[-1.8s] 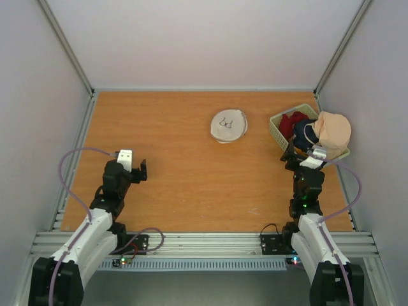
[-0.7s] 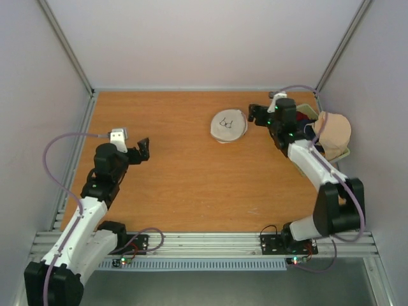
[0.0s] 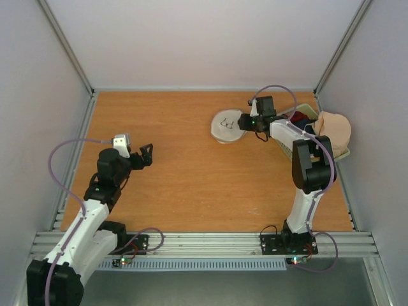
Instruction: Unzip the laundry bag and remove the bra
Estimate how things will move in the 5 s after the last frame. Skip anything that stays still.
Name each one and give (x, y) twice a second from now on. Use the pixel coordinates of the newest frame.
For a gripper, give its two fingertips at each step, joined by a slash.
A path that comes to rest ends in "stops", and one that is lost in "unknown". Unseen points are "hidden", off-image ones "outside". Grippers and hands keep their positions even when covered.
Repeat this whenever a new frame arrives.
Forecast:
white mesh laundry bag: (229, 126) (207, 142) (186, 159) (180, 173) (180, 180) (176, 162) (180, 148) (184, 149) (190, 157) (189, 163) (171, 148)
robot's left gripper: (131, 147)/(152, 145) (141, 145)/(160, 149) (162, 153)/(172, 176) (169, 168)/(174, 184) (173, 178)/(173, 178) (169, 150)/(169, 151) (169, 142)/(170, 143) (170, 142)/(170, 143) (159, 151)/(175, 170) (168, 168)/(172, 176) (167, 160)/(168, 160)
robot's right gripper: (242, 119)/(250, 122) (226, 121)/(226, 121) (193, 156)/(193, 156) (183, 172)/(183, 171) (181, 173)/(181, 169) (205, 134)/(221, 121) (200, 137)/(212, 129) (199, 138)/(199, 138) (205, 144)/(205, 144) (193, 158)/(193, 157) (192, 129)/(207, 113)

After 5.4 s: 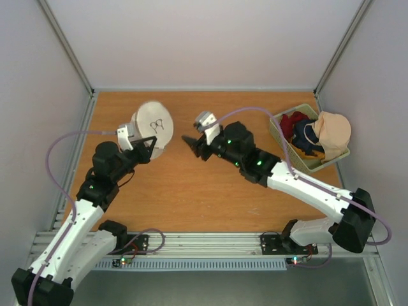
white mesh laundry bag: (152, 129) (153, 126) (155, 124) (156, 122) (157, 123) (166, 129) (171, 149) (168, 170) (168, 176) (169, 177) (171, 178)
robot's left gripper: (155, 138)/(155, 137) (155, 132)/(155, 132) (157, 131)/(157, 131) (157, 132)/(157, 131) (158, 132)/(158, 132) (165, 140)/(165, 140) (161, 142)/(169, 144) (144, 148)/(164, 155) (169, 166)/(175, 184) (171, 169)/(174, 179) (170, 167)/(171, 175)
robot's right gripper: (185, 132)/(197, 124) (166, 154)/(175, 146) (168, 146)/(177, 140) (166, 144)/(173, 139) (168, 140)/(169, 140) (190, 133)/(191, 133) (197, 141)/(198, 141) (189, 173)/(189, 172) (184, 170)/(185, 169) stops

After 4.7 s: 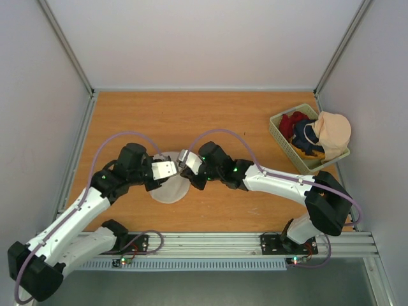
white mesh laundry bag: (170, 177) (172, 179) (176, 177) (186, 173) (180, 177) (168, 183) (170, 182) (176, 181) (191, 175) (184, 179) (176, 185)
pale pink bra: hidden hidden hidden (189, 171) hidden hidden (175, 182) (179, 183) (190, 177) (184, 182) (177, 187)
robot's left gripper: (171, 167)/(173, 175) (171, 169)/(171, 169) (173, 173)/(173, 173) (178, 167)/(178, 167) (170, 149)/(175, 164) (172, 170)/(174, 179) (173, 175)/(173, 175) (177, 175)/(177, 175) (178, 157)/(178, 157) (176, 142)/(180, 153) (173, 171)/(173, 189)
robot's right gripper: (183, 171)/(183, 171) (183, 172)/(183, 172) (201, 159)/(201, 159) (208, 154)/(208, 153) (193, 172)/(193, 172) (180, 175)/(180, 175) (183, 171)/(183, 170) (204, 161)/(204, 161) (212, 157)/(212, 157) (199, 175)/(200, 175) (192, 177)/(193, 176)

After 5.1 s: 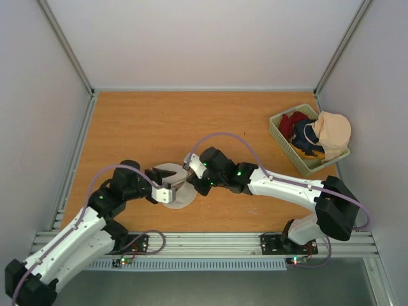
white mesh laundry bag: (175, 185) (175, 184) (183, 182) (188, 182) (190, 183) (189, 184) stops
pale pink bra: (177, 187) (178, 184) (185, 183) (190, 183) (191, 186) (187, 186) (185, 180) stops
robot's left gripper: (177, 174)/(176, 189) (178, 175)/(178, 175) (181, 178)/(181, 178) (183, 164)/(183, 164) (175, 155)/(178, 171) (181, 170)/(181, 184) (180, 166)/(183, 178) (178, 174)/(180, 186) (180, 174)/(180, 174) (180, 177)/(180, 177) (178, 177)/(178, 177)
robot's right gripper: (190, 177)/(190, 176) (190, 176)/(190, 176) (208, 164)/(208, 164) (209, 162)/(210, 162) (201, 175)/(202, 175) (191, 173)/(192, 173) (192, 171)/(192, 171) (192, 171)/(192, 170) (193, 172)/(193, 172) (206, 168)/(207, 168) (205, 167)/(209, 164)

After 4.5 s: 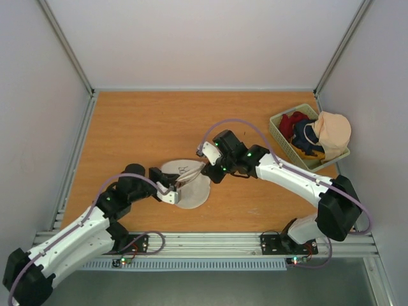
white mesh laundry bag: (187, 183) (187, 183) (187, 183) (187, 184) (187, 185) (189, 169) (186, 169) (181, 168) (178, 161) (179, 158) (186, 159)
pale pink bra: (187, 180) (187, 182) (186, 183) (186, 184) (186, 184) (188, 178) (190, 178) (189, 176) (192, 172) (193, 169) (188, 169)
robot's left gripper: (180, 177)/(180, 177) (178, 177)/(178, 177) (179, 172)/(179, 172) (180, 172)/(180, 172) (179, 168)/(179, 169) (148, 137)/(168, 150) (153, 167)/(170, 166) (170, 168)/(181, 172) (176, 167)/(183, 176) (182, 171)/(183, 172) (176, 162)/(176, 162)
robot's right gripper: (206, 168)/(207, 168) (205, 168)/(207, 167) (198, 154)/(209, 140) (185, 173)/(191, 155) (188, 164)/(188, 164) (190, 142)/(190, 141) (180, 143)/(180, 143) (176, 142)/(176, 142) (178, 134)/(179, 133) (179, 132)/(179, 132) (207, 126)/(209, 127)

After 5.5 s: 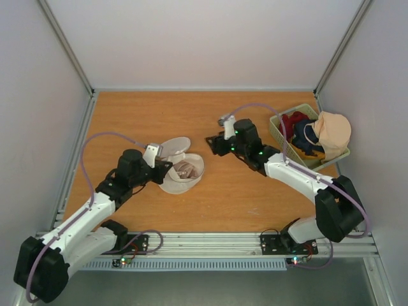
white mesh laundry bag: (180, 166) (178, 165) (177, 162) (177, 162) (174, 162) (173, 163) (173, 163) (173, 163) (176, 160) (180, 154) (183, 145)
pale pink bra: (184, 170) (179, 171) (179, 168) (180, 166) (178, 167) (176, 168) (175, 168) (175, 168) (174, 162) (175, 141) (175, 134)
robot's right gripper: (208, 135)/(221, 134) (172, 170)/(179, 163) (175, 165)/(183, 158) (177, 160)/(184, 156) (175, 163)/(185, 156) (176, 162)/(182, 157) (178, 164)/(185, 159) (180, 163)/(180, 163) (178, 147)/(178, 147) (180, 125)/(180, 125) (184, 115)/(184, 115)

